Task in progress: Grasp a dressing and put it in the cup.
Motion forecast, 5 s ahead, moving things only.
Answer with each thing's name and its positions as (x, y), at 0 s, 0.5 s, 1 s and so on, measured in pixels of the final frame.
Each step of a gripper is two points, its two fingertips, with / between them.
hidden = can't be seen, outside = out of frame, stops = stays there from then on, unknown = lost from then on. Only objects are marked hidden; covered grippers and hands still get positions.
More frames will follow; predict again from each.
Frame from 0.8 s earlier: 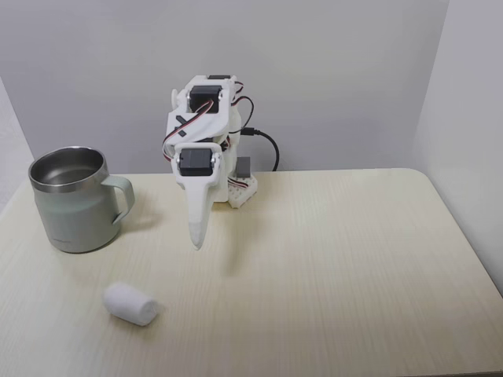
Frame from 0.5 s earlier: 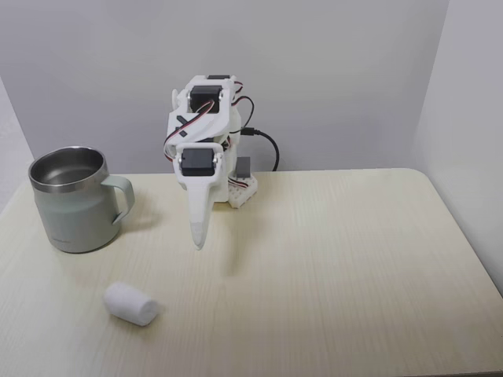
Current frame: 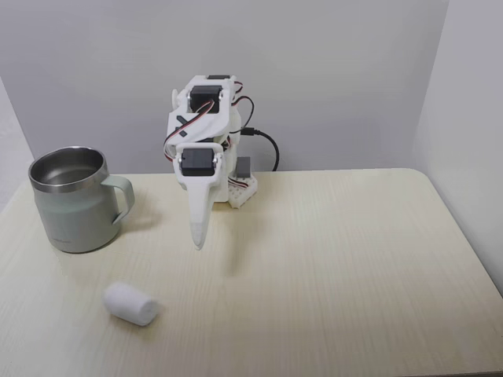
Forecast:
white gauze dressing roll: (130, 304) (130, 304) (130, 304) (130, 304) (132, 302) (135, 296) (131, 260) (99, 196) (66, 138) (60, 136) (73, 152)
white robot gripper: (198, 246)/(199, 249) (169, 203)/(175, 210) (139, 197)/(159, 197) (116, 259)/(151, 237) (113, 309)/(143, 275) (126, 309)/(141, 283) (120, 273)/(138, 250) (86, 208)/(109, 188) (52, 148)/(78, 132) (47, 144)/(73, 133) (61, 161)/(83, 148)

